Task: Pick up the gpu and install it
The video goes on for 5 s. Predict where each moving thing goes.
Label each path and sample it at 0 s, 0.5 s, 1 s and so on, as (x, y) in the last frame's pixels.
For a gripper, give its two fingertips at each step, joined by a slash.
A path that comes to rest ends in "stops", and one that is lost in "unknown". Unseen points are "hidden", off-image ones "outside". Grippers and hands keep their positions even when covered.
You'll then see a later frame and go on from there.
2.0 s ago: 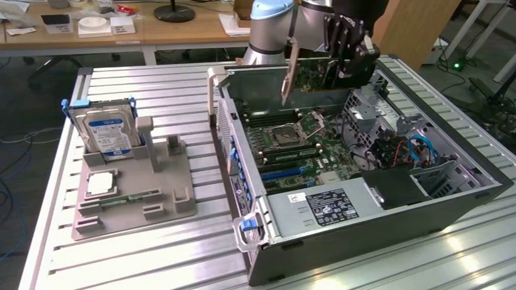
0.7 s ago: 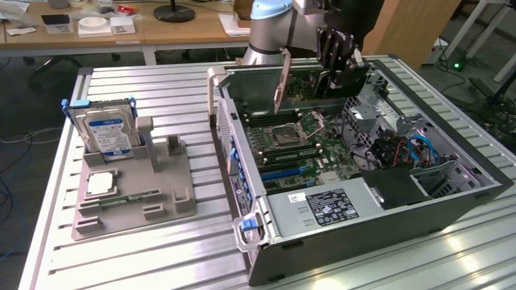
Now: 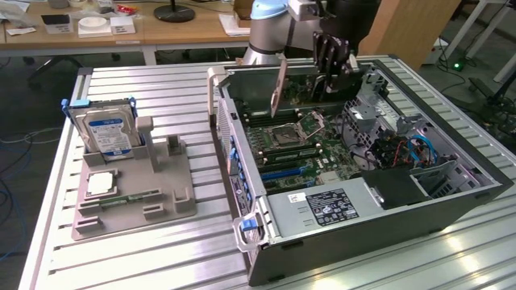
graphics card: (317, 89) (315, 93) (313, 98) (310, 103) (308, 107) (306, 111) (303, 115) (302, 118) (301, 122) (300, 125) (298, 129)
gripper: (320, 95)/(324, 101) (317, 99)/(321, 105) (314, 103)/(318, 110) (314, 108)/(317, 115) (311, 112)/(314, 119) (310, 115)/(313, 121) (307, 118)/(311, 125) (306, 122)/(309, 129) (305, 126)/(309, 133) (303, 130)/(306, 136) (300, 133)/(304, 140)

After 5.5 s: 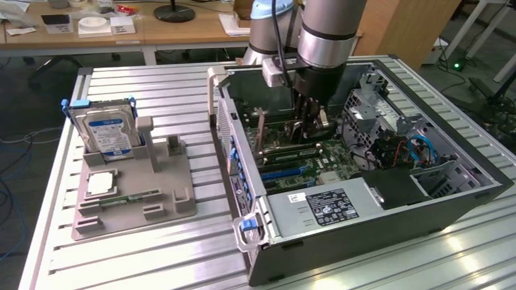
graphics card: (297, 133) (296, 136) (295, 140) (294, 143) (293, 146) stops
gripper: (299, 137)/(303, 143) (299, 141)/(302, 148) (297, 144)/(300, 151) (297, 147)/(300, 154) (295, 149)/(298, 156) stops

